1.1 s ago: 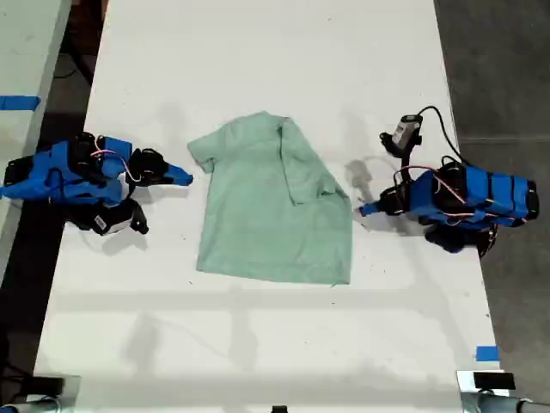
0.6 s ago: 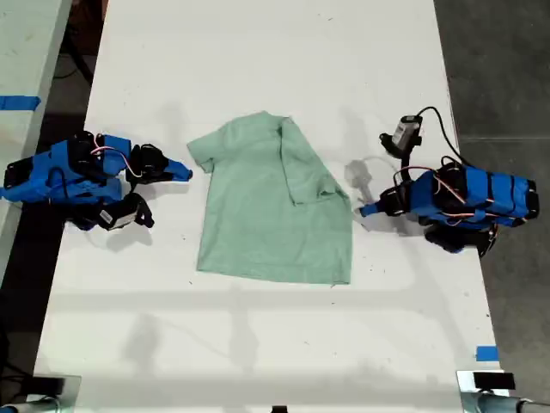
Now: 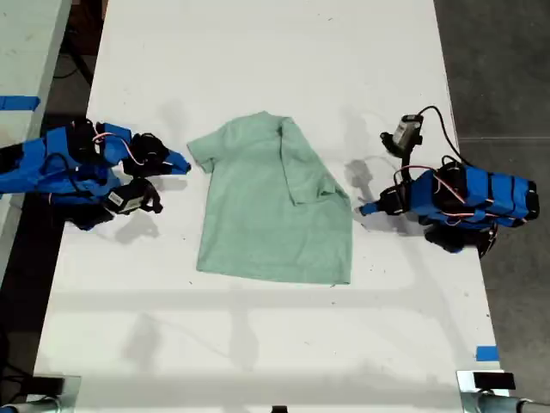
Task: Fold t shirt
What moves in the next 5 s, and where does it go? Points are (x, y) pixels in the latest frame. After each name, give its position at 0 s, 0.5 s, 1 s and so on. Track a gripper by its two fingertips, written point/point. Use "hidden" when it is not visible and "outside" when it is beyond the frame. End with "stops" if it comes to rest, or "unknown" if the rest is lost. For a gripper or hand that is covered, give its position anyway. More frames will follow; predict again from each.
light green t-shirt: (271, 206) (271, 206) (271, 206) (267, 207) (269, 212) (267, 215) stops
robot's left gripper: (188, 166)/(189, 166) (190, 144)/(207, 140) (192, 149)/(209, 145) (193, 153)/(193, 153) (257, 145)/(258, 145) (253, 186)/(272, 189) (217, 129)/(227, 124) (196, 186)/(196, 186) (190, 183)/(191, 183) stops

